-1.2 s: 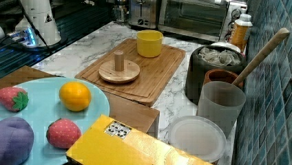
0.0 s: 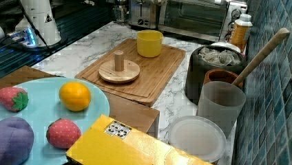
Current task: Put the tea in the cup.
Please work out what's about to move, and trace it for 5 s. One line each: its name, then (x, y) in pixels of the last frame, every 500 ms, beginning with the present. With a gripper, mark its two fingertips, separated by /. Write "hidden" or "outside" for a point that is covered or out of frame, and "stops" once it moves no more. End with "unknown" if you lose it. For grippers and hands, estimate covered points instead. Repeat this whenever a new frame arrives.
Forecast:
black robot gripper: outside outside (144, 14)/(145, 13) (147, 15)/(149, 15) (150, 17)/(152, 17) (143, 20)/(154, 19) (139, 22)/(154, 21) stops

